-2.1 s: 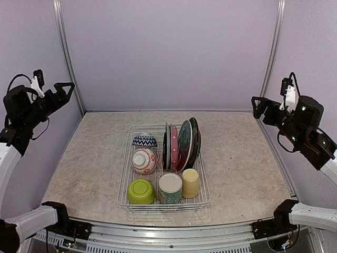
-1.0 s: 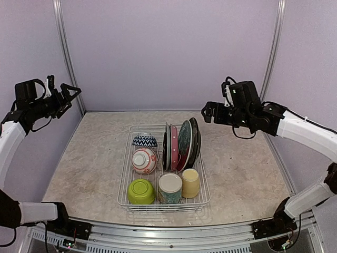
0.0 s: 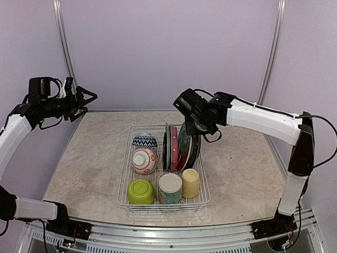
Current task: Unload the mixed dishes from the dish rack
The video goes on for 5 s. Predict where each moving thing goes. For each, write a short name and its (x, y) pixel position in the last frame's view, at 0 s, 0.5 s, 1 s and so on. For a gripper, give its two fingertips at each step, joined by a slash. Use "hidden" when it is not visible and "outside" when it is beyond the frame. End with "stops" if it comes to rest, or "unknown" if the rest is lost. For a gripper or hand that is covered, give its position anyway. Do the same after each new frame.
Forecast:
cream plate with dark rim: (192, 143) (192, 143) (192, 143) (194, 138) (202, 122) (216, 114) (245, 128) (236, 152) (232, 161) (233, 164) (233, 164)
robot's left gripper: (87, 109)/(96, 96) (89, 111)/(98, 98) (89, 111)/(98, 98) (89, 111)/(99, 99) (90, 112)/(100, 100) (90, 113)/(100, 100) (90, 113)/(100, 100) (91, 114)/(101, 101) (91, 114)/(101, 101) (93, 114)/(103, 101) (95, 114)/(107, 103)
robot's right gripper: (194, 127)/(202, 126) (197, 128)/(198, 128) (195, 127)/(196, 127) (197, 119)/(198, 119) (205, 102)/(206, 102) (233, 90)/(234, 90) (261, 123)/(261, 124) (251, 146)/(251, 146) (248, 154)/(250, 155) (256, 151)/(266, 158) (224, 131)/(238, 133)

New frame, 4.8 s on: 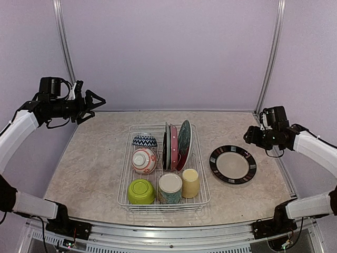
red plate with teal flower: (184, 145) (182, 145) (181, 145) (183, 145) (184, 145) (184, 145) (184, 145) (187, 141) (197, 130) (214, 117) (234, 130)
robot's right gripper: (244, 137)/(257, 141) (200, 127)/(216, 128) (182, 129)/(200, 127) (187, 124)/(205, 122) (186, 130)/(202, 129) (191, 136)/(198, 136) (192, 137)/(194, 137) (193, 131)/(195, 131) (207, 113)/(208, 113) (228, 107)/(229, 108) (254, 123)/(255, 123)

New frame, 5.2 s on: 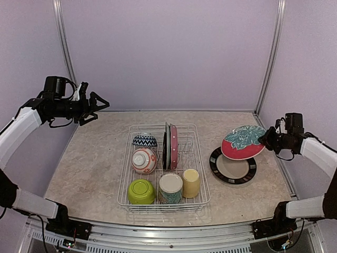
red plate with teal flower: (244, 142) (235, 153) (233, 159) (236, 163) stops
robot's left gripper: (97, 116)/(108, 105) (98, 116)/(109, 104) (99, 117)/(109, 105) (100, 118)/(111, 106) (101, 118)/(111, 106) (101, 118)/(111, 106) (102, 119)/(113, 107) stops
robot's right gripper: (259, 139)/(259, 139) (250, 149)/(250, 150) (247, 156)/(248, 157) (249, 158)/(255, 164) (254, 158)/(262, 164) (238, 142)/(251, 146) (198, 127)/(216, 129) (172, 136)/(189, 136) (170, 136)/(185, 136) (171, 137)/(184, 136) (173, 138)/(183, 138)

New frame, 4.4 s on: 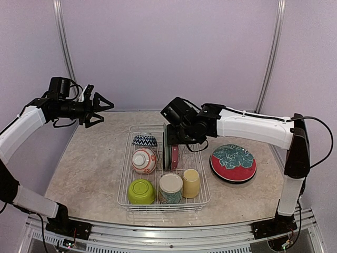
pink polka-dot plate: (174, 147) (175, 147) (175, 147) (175, 147) (177, 147) (183, 147) (180, 130) (176, 129) (182, 126) (204, 127) (240, 127)
pale green plate with flower: (167, 146) (167, 146) (167, 146) (167, 146) (170, 146) (175, 148) stops
white wire dish rack: (164, 168) (164, 168) (164, 168) (164, 168) (166, 168) (176, 171) stops
robot's left gripper: (104, 119)/(113, 106) (104, 119)/(113, 106) (100, 117)/(109, 104) (99, 117)/(108, 104) (99, 117)/(109, 104) (111, 123)/(120, 110) (113, 125)/(123, 112) stops
robot's right gripper: (170, 137)/(184, 136) (173, 138)/(183, 138) (175, 138)/(180, 138) (175, 137)/(180, 137) (175, 138)/(180, 138) (182, 135)/(187, 134) (176, 119)/(181, 118) (171, 118)/(175, 116) (180, 114)/(184, 113) (205, 112)/(210, 111) (258, 111)/(262, 113)

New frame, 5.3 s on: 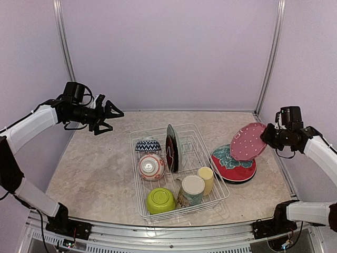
pink polka-dot plate: (249, 141) (235, 151) (233, 154) (235, 158) (234, 161) stops
robot's right gripper: (261, 135)/(264, 137) (248, 146)/(250, 148) (245, 149)/(248, 151) (245, 152)/(251, 157) (247, 153)/(257, 160) (247, 145)/(259, 151) (216, 139)/(230, 141) (184, 129)/(201, 129) (169, 130)/(184, 128) (175, 135)/(182, 133) (177, 136)/(179, 135)

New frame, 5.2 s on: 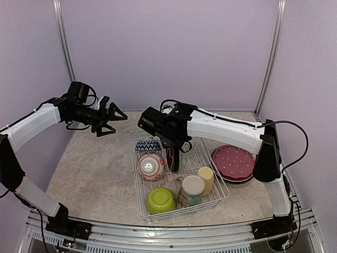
pale green plate with flower: (176, 148) (177, 147) (178, 147) (183, 143) (203, 135) (238, 128) (243, 142) (238, 154) (235, 156) (235, 159) (235, 160)
robot's right gripper: (178, 135)/(179, 135) (179, 133)/(180, 133) (179, 131)/(180, 131) (183, 128)/(184, 127) (200, 116)/(201, 116) (248, 115)/(250, 115) (260, 138)/(261, 138) (251, 148)/(252, 149) (249, 151)/(251, 153) (250, 156)/(259, 162) (253, 153)/(263, 158)

